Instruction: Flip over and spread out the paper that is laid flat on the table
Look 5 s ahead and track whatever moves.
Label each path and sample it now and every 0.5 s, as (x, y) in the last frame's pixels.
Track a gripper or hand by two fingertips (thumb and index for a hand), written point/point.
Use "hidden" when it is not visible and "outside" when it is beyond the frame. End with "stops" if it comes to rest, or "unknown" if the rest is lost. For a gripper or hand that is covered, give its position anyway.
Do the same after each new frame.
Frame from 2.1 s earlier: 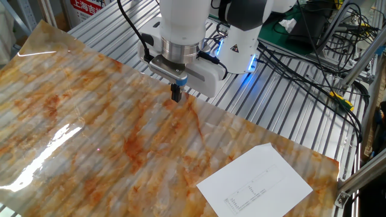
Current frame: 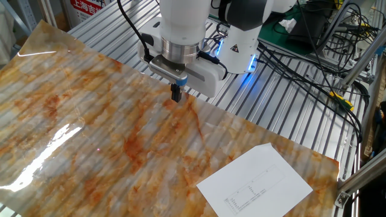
white printed paper sheet: (254, 187) (254, 187) (254, 187) (254, 187) (254, 187) (254, 187) (254, 187) (254, 187) (254, 187) (251, 185) (227, 181)
human hand: outside outside outside outside outside outside outside outside (273, 216)/(277, 205) (258, 216)/(265, 203) (247, 216)/(243, 199)
gripper: (175, 100)/(175, 100) (175, 100)/(175, 100) (175, 100)/(175, 100) (176, 100)/(176, 100) (185, 99)/(185, 99) (199, 98)/(199, 98) (202, 101)/(202, 101) (208, 101)/(208, 101) stops

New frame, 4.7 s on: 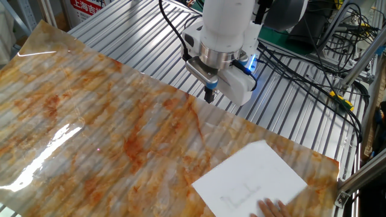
white printed paper sheet: (249, 184) (212, 178) (189, 167) (174, 155) (158, 153) (151, 153) stops
human hand: (251, 215)/(259, 201) (244, 216)/(233, 198) (216, 196)/(206, 175) (185, 183)/(185, 161) (162, 184)/(164, 163) (179, 204)/(179, 185) outside outside outside outside outside
gripper: (208, 101)/(208, 101) (209, 100)/(209, 100) (211, 100)/(211, 100) (211, 101)/(211, 101) (197, 99)/(197, 99) (190, 99)/(190, 99) (183, 97)/(183, 97) (183, 97)/(183, 97) (183, 97)/(183, 97) (183, 97)/(183, 97) (180, 99)/(180, 99)

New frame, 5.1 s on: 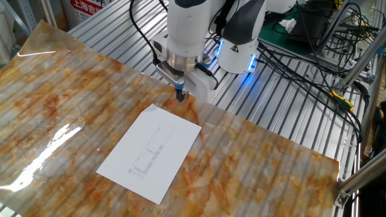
gripper: (180, 99)/(180, 99) (176, 100)/(176, 100) (167, 96)/(167, 96) (162, 95)/(162, 95) (159, 94)/(159, 94) (151, 93)/(151, 93) (151, 94)/(151, 94) (151, 94)/(151, 94) stops

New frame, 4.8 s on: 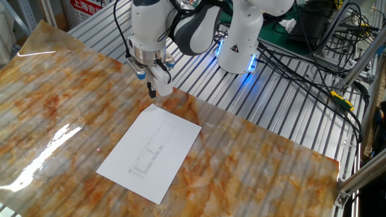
gripper: (152, 97)/(152, 97) (152, 100)/(152, 100) (151, 102)/(151, 102) (151, 103)/(151, 103) (151, 103)/(151, 103) (151, 103)/(151, 103) (146, 97)/(157, 113) (146, 100)/(157, 116) stops

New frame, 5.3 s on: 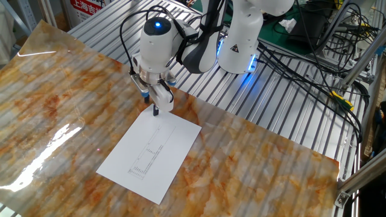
white printed paper sheet: (151, 153) (151, 153) (151, 153) (151, 152) (150, 149) (148, 145) (144, 139) (139, 135) (132, 128) (126, 121) (121, 114)
gripper: (145, 101)/(157, 117) (145, 101)/(157, 117) (149, 106)/(153, 112) (151, 105)/(151, 105) (152, 102)/(152, 102) (149, 96)/(149, 96) (144, 90)/(144, 90) (141, 87)/(141, 87) (130, 78)/(130, 78) (128, 75)/(128, 75) (122, 65)/(122, 65)

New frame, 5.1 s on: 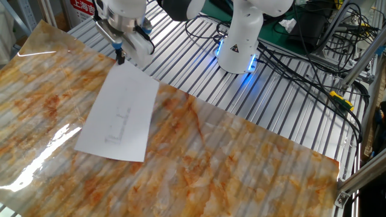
white printed paper sheet: (119, 113) (117, 110) (114, 105) (113, 102) (113, 102) (113, 102) (110, 98) (103, 86) (96, 75) (96, 70) (106, 75)
gripper: (121, 65)/(121, 65) (116, 57)/(116, 57) (117, 54)/(117, 54) (120, 51)/(120, 51) (121, 52)/(121, 52) (122, 52)/(122, 52) (121, 52)/(121, 52) (112, 34)/(112, 34) (106, 21)/(106, 21) (114, 23)/(114, 23) (123, 28)/(123, 28)

